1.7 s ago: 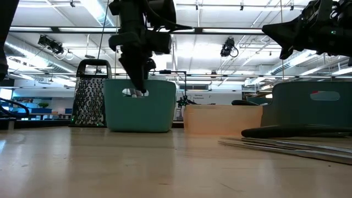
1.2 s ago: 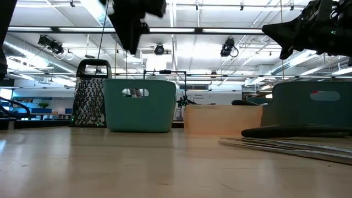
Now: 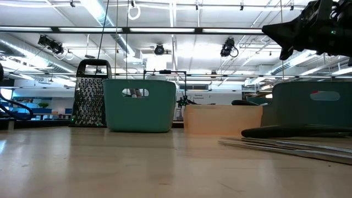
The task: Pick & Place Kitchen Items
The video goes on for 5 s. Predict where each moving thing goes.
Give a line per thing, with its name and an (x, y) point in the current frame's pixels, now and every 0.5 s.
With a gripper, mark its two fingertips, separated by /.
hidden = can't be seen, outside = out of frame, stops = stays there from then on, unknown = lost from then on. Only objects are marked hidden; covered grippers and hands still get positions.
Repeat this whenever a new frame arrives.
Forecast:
robot's left gripper: outside (83, 17)/(82, 17) (76, 0)/outside (84, 19)/(84, 18) (86, 17)/(85, 17) (87, 18)/(87, 18) (89, 22)/(89, 22) stops
robot's right gripper: (262, 29)/(262, 29) (262, 29)/(262, 29) (262, 29)/(262, 29) (262, 30)/(261, 30) (261, 32)/(261, 32) (256, 15)/(255, 15) (243, 15)/(243, 15) (265, 33)/(268, 47) (286, 41)/(299, 67) (331, 117)/(344, 123) outside

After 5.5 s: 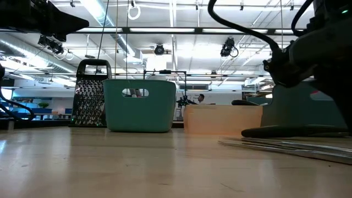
silver table knife: (297, 145) (293, 144) (289, 143) (292, 144) (292, 144) (278, 143) (261, 142) (234, 139) (231, 139) stops
robot's left gripper: (89, 25)/(89, 25) (89, 25)/(88, 25) (89, 26)/(88, 25) (89, 26)/(88, 26) (89, 26)/(88, 26) (89, 26)/(88, 26) (85, 20)/(85, 19) (98, 45)/(97, 44) (130, 68)/(130, 68) (157, 88)/(157, 88) (154, 94)/(154, 94)
robot's right gripper: outside outside outside (341, 144)/(342, 143) (320, 144)/(327, 143) (313, 149)/(315, 145) (275, 150)/(273, 147) (252, 145)/(251, 142) (250, 145)/(248, 142) stops

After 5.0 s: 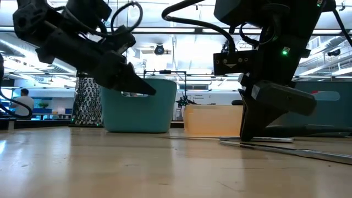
silver table knife: (228, 139) (228, 139) (224, 140) (214, 140) (205, 141) stops
silver table knife: (300, 153) (300, 153) (299, 153) (295, 153) (291, 153) stops
robot's left gripper: (154, 94)/(154, 94) (156, 83)/(156, 83) (150, 75)/(150, 75) (135, 123)/(135, 123) (128, 132)/(128, 132) (131, 142)/(131, 142) (130, 144)/(130, 144) (126, 152)/(126, 152) stops
robot's right gripper: (248, 145)/(247, 142) (247, 145)/(246, 142) (247, 145)/(246, 143) (233, 144)/(231, 142) (227, 143)/(226, 140) (226, 142)/(225, 140) (225, 116)/(223, 115) (268, 125)/(262, 124) (276, 127)/(269, 127) (274, 134)/(267, 132) (280, 158)/(271, 153)

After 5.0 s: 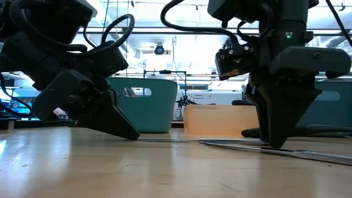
silver table knife: (207, 141) (209, 141) (211, 141) (210, 141) (211, 136) (209, 118) (204, 87) (197, 54) (201, 21) (220, 21) (219, 46)
robot's left gripper: (125, 154)/(125, 154) (126, 157)/(126, 157) (125, 157)/(125, 157) (129, 152)/(128, 153) (127, 139)/(126, 140) (122, 135)/(122, 135) (107, 99)/(107, 99) (94, 34)/(94, 34) (97, 50)/(96, 49) stops
robot's right gripper: (280, 158)/(271, 153) (281, 159)/(272, 154) (279, 158)/(275, 156) (274, 150)/(271, 148) (268, 136)/(266, 135) (271, 118)/(268, 117) (273, 84)/(270, 85) (252, 67)/(250, 69) (219, 23)/(220, 27) (235, 36)/(236, 40) (229, 62)/(231, 65)

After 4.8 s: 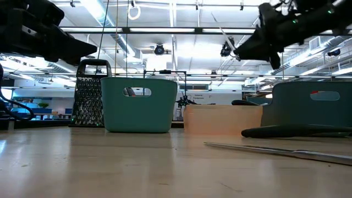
silver table knife: (225, 35) (210, 62) (211, 85) (219, 101) hidden hidden hidden hidden hidden hidden hidden
robot's right gripper: (234, 53)/(235, 57) (226, 78)/(229, 80) (234, 78)/(238, 80) (231, 103)/(235, 105) (227, 110)/(231, 111) (227, 110)/(231, 111) (232, 121)/(236, 121) (227, 128)/(233, 128) (223, 106)/(234, 107) (224, 40)/(226, 41) (235, 54)/(235, 55)

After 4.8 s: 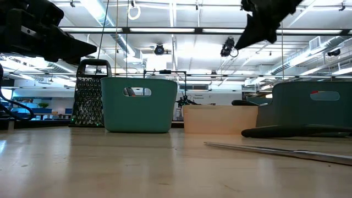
black serving spoon: (303, 131) (303, 131) (303, 131) (303, 131) (303, 131) (303, 131) (303, 131) (303, 130) (302, 130) (293, 90) (300, 53)
robot's right gripper: (236, 49)/(236, 49) (244, 48)/(244, 49) (254, 42)/(254, 43) (270, 52)/(269, 60) (309, 101)/(308, 100) (314, 111)/(314, 109) (328, 120)/(326, 117) (339, 142)/(335, 138) (345, 146)/(343, 144) (306, 111)/(304, 111) (266, 22)/(264, 27)

